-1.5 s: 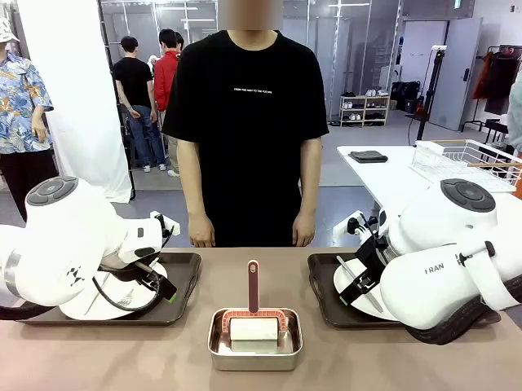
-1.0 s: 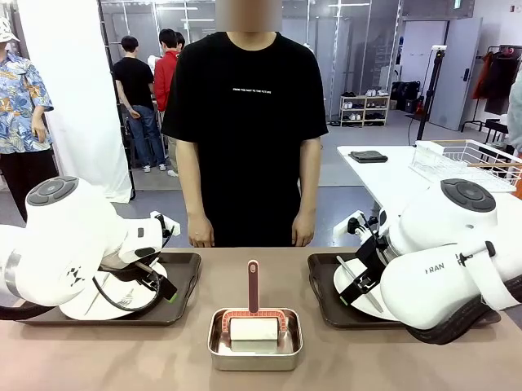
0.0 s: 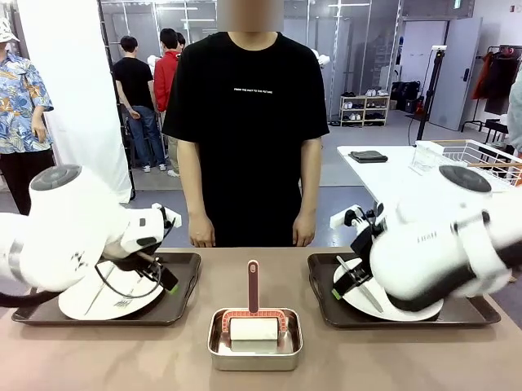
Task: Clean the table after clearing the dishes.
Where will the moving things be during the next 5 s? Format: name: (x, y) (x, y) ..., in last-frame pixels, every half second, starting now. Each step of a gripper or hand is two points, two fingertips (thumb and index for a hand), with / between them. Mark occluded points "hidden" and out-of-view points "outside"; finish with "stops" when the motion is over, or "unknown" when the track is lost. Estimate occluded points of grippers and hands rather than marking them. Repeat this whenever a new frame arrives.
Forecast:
hand on the left: (214, 244)/(209, 249) (214, 244)/(209, 249) (214, 244)/(209, 249) (214, 244)/(210, 249) (214, 244)/(210, 249) (214, 244)/(210, 249) (216, 242)/(210, 248) (210, 235)/(207, 244) (170, 224)/(166, 233) (79, 247)/(71, 253) (74, 263)/(60, 265)
hand on the right: (294, 243)/(299, 248) (294, 243)/(299, 248) (294, 243)/(299, 248) (294, 243)/(299, 248) (294, 243)/(299, 248) (294, 242)/(299, 248) (296, 241)/(300, 247) (304, 245)/(310, 250) (310, 246)/(315, 253) (220, 235)/(223, 244) (196, 260)/(204, 266)
robot's left gripper: (171, 289)/(146, 273) (167, 256)/(147, 254) (115, 227)/(115, 247) (30, 205)/(37, 237) outside outside stops
robot's right gripper: (365, 278)/(337, 292) (365, 249)/(343, 246) (389, 221)/(378, 197) (467, 212)/(468, 177) outside outside stops

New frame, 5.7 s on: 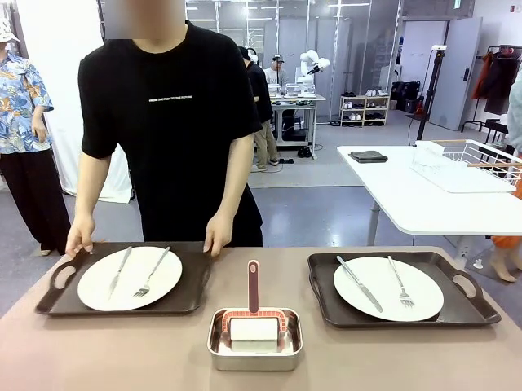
dark brown tray: (129, 279) (235, 234) (323, 196) (366, 178) (378, 178) (383, 180) (392, 176) stops
white plate: (130, 279) (237, 233) (323, 194) (361, 177) (371, 178) (378, 180) (391, 175) stops
silver knife: (119, 273) (226, 232) (315, 196) (359, 179) (369, 180) (375, 182) (389, 178) stops
silver fork: (153, 273) (251, 228) (327, 190) (357, 173) (365, 174) (372, 176) (386, 172) stops
hand on the left: (88, 250)/(72, 257) (183, 225)/(174, 231) (280, 203)/(273, 208) (353, 193)/(343, 198) (377, 194)/(368, 199) (382, 195)/(374, 199) (387, 190)/(378, 194) (370, 192)/(363, 196) (349, 204)/(341, 213) (357, 190)/(349, 198) (376, 173)/(369, 181)
hand on the right: (205, 250)/(214, 256) (271, 211)/(279, 214) (316, 179)/(322, 180) (325, 166)/(328, 169) outside outside (352, 158)/(357, 162) (352, 160)/(360, 160) (356, 153)/(363, 152) (359, 153)/(366, 152) (366, 150)/(373, 150)
robot's left gripper: outside outside outside outside (13, 166)/(10, 191) (125, 162)/(117, 166) (185, 210)/(179, 199) (198, 261)/(201, 240) (212, 276)/(216, 253) stops

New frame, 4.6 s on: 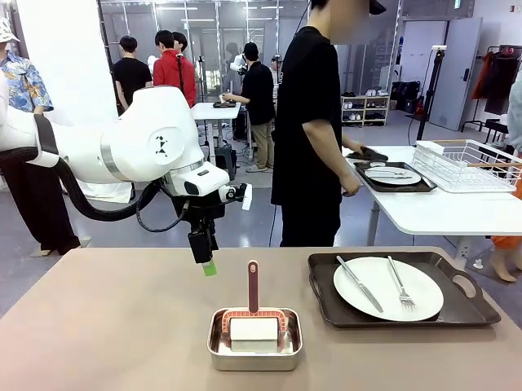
silver fork: (387, 172) (387, 172) (387, 171) (387, 170) (389, 138) (386, 129) (386, 125) (388, 128) (385, 127) (379, 128) (380, 126)
dark grey cloth: (368, 155) (380, 155) (389, 156) (394, 156) (393, 138) (390, 130) (390, 126) (404, 134) (387, 130) (373, 133) (369, 136)
hand on the left: (359, 187)/(351, 195) (381, 169)/(373, 178) (396, 159)/(389, 167) (402, 160)/(396, 168) (400, 139)/(399, 152) (398, 129)/(400, 140) (399, 125)/(403, 134) (415, 133)/(415, 145) (394, 127)/(395, 139) (382, 129)/(381, 140) (382, 132)/(380, 143)
hand on the right: (360, 153)/(366, 152) (368, 150)/(375, 149) (371, 151)/(378, 153) (368, 161)/(374, 166) (378, 133)/(385, 133) (372, 125)/(379, 126) (369, 120)/(376, 122) (371, 121)/(377, 124) (363, 119)/(369, 123) (376, 122)/(380, 121) (383, 122)/(389, 119)
robot's left gripper: (211, 274)/(215, 250) (211, 276)/(215, 253) (227, 282)/(232, 260) (240, 279)/(245, 259) (248, 280)/(253, 263) (253, 285)/(258, 269) (253, 288)/(257, 272) (252, 294)/(257, 278) (252, 297)/(255, 286) (253, 295)/(254, 292) (253, 294)/(253, 292)

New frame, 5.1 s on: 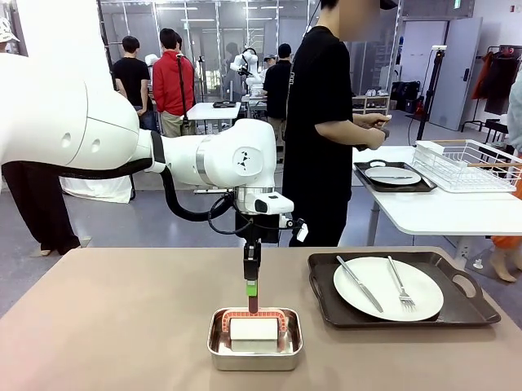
pink lint roller: (254, 310) (252, 297) (242, 261) (236, 247) (231, 240) (227, 233) (215, 245) (203, 257) (194, 267) (191, 272) (186, 278)
silver knife: (391, 178) (391, 178) (391, 178) (392, 175) (392, 164) (393, 152) (393, 147) (392, 141) (388, 135) (377, 132) (375, 129)
silver fork: (380, 125) (406, 121) (416, 139) hidden hidden hidden hidden hidden hidden hidden hidden
dark grey cloth: (369, 136) (383, 140) (381, 144) (384, 145) (390, 150) (396, 154) (402, 150) (408, 146) (402, 140) (374, 134) (367, 133)
hand on the left: (383, 133)/(380, 143) (395, 139)/(393, 152) (397, 144)/(391, 156) (401, 151)/(394, 160) (406, 154)/(399, 164) (410, 156)/(404, 168) (416, 153)/(410, 164) (422, 149)/(416, 160) (415, 141)/(411, 152) (382, 134)/(382, 143) (379, 131)/(378, 141)
hand on the right: (383, 121)/(390, 118) (400, 114)/(404, 117) (401, 132)/(406, 135) (367, 137)/(372, 142) (373, 140)/(379, 144) (379, 143)/(385, 147) (377, 138)/(383, 142) (375, 133)/(381, 137) (372, 127)/(378, 131) (365, 124)/(371, 127) (373, 124)/(379, 125)
robot's left gripper: (253, 294)/(253, 292) (252, 284)/(253, 281) (238, 244)/(238, 241) (235, 233)/(235, 230) (235, 235)/(235, 231) (223, 214)/(219, 212) (198, 220)/(191, 220) (191, 248)/(184, 249) (192, 251)/(184, 252) (187, 256)/(180, 257) (179, 265)/(172, 267)

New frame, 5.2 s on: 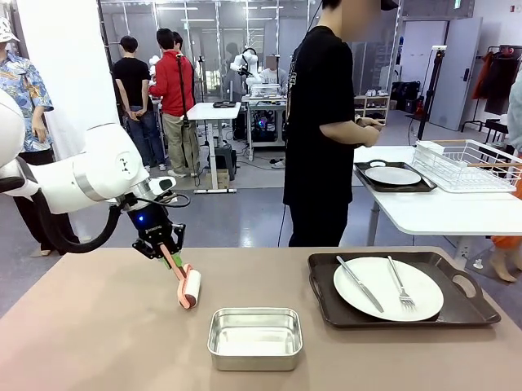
pink lint roller: (184, 280) (175, 281) (157, 283) (148, 283) (139, 282) (129, 282) (120, 282) (111, 282) (101, 282) (94, 282) (93, 282)
white plate: (392, 175) (392, 175) (392, 175) (392, 170) (392, 166) (391, 161) (391, 156) (391, 151) (390, 146) (389, 142) (388, 139)
silver knife: (374, 128) (389, 128) (418, 131) hidden hidden hidden hidden hidden hidden hidden hidden
dark grey cloth: (364, 133) (370, 137) (378, 144) (382, 144) (385, 143) (389, 143) (392, 143) (395, 142) (399, 142) (400, 144) (396, 151)
hand on the left: (378, 130)/(376, 140) (384, 134)/(381, 145) (391, 143)/(388, 156) (393, 141)/(391, 153) (396, 140)/(395, 151) (399, 138)/(398, 149) (401, 137)/(401, 146) (404, 135)/(404, 144) (407, 134)/(408, 142) (407, 135)/(409, 142) (399, 138)/(406, 144)
hand on the right: (376, 124)/(383, 125) (392, 118)/(400, 115) (414, 118)/(419, 118) (407, 121)/(412, 122) (400, 123)/(405, 125) (393, 126)/(397, 129) (386, 128)/(390, 132) (379, 131)/(383, 136) (372, 133)/(375, 140) (366, 134)/(369, 142) (363, 131)/(367, 139)
robot's left gripper: (178, 265)/(171, 267) (170, 267)/(163, 269) (150, 268)/(143, 270) (125, 269)/(118, 271) (103, 270)/(96, 271) (103, 270)/(96, 271) (103, 270)/(96, 271) (97, 268)/(89, 269) (93, 269)/(85, 270) (93, 269)/(85, 270) (90, 266)/(82, 266)

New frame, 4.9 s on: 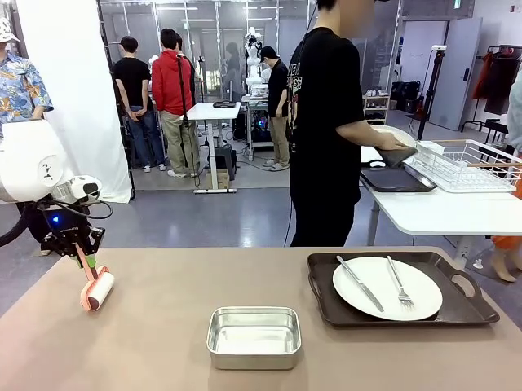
pink lint roller: (94, 282) (92, 282) (76, 254) (63, 230) (63, 225) (64, 226) (64, 225) (68, 222) (92, 205) (168, 201) (207, 221)
white plate: (387, 139) (389, 139) (419, 120) (451, 108) (483, 129) (485, 150) stops
dark grey cloth: (396, 155) (396, 134) (386, 150) (377, 163) (372, 164) (373, 162) (382, 157) (381, 142) (375, 137) (370, 144) (370, 159)
hand on the left: (400, 142)/(406, 148) (399, 122)/(404, 129) (395, 149)/(396, 156) (390, 172)/(387, 178) (382, 173)/(379, 180) (380, 172)/(378, 179) (390, 164)/(388, 171) (390, 147)/(387, 154) (380, 139)/(378, 147) (365, 161)/(361, 168) (351, 184)/(345, 191)
hand on the right: (363, 131)/(366, 139) (365, 131)/(368, 139) (395, 116)/(396, 117) (429, 104)/(428, 99) (468, 112)/(472, 105) (470, 127)/(478, 122) (421, 136)/(426, 133) (387, 132)/(392, 134) (362, 132)/(367, 137) (362, 135)/(372, 133) (368, 152)/(377, 146)
robot's left gripper: (91, 267)/(83, 268) (89, 265)/(81, 266) (70, 235)/(61, 234) (61, 213)/(51, 212) (60, 208)/(51, 207) (61, 209)/(51, 208) (61, 209)/(51, 208) (61, 209)/(51, 208) (91, 188)/(83, 186) (175, 186)/(173, 180) (218, 242)/(219, 235)

